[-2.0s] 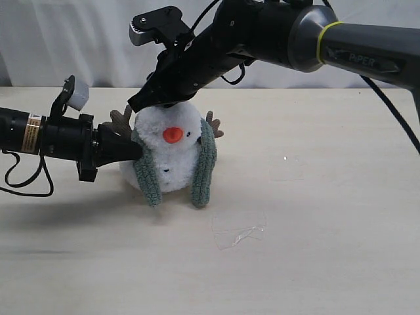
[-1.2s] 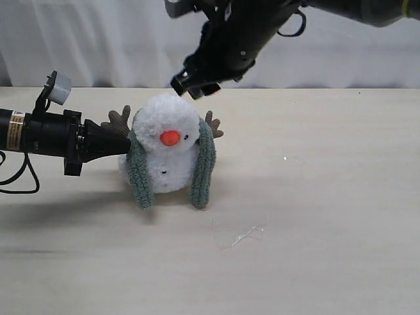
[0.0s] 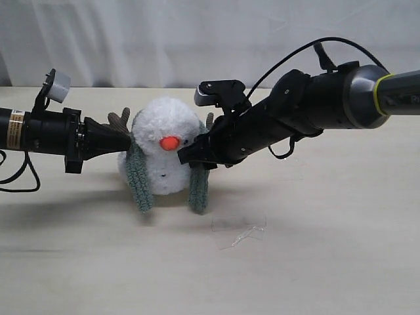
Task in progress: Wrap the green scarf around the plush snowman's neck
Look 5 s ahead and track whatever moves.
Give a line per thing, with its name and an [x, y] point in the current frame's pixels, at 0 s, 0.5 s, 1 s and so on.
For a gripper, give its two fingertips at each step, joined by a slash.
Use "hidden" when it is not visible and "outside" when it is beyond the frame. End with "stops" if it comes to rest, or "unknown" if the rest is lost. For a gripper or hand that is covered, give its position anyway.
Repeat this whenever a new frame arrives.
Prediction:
robot's left gripper: [133, 144]/[133, 144] [132, 141]/[132, 141] [131, 140]/[131, 140] [132, 137]/[132, 137] [126, 126]/[126, 126] [67, 85]/[67, 85] outside outside outside outside outside
robot's right gripper: [188, 164]/[208, 158] [190, 167]/[192, 167] [181, 163]/[184, 163] [168, 168]/[194, 167] [189, 150]/[223, 138] [234, 71]/[237, 69] outside outside outside outside outside

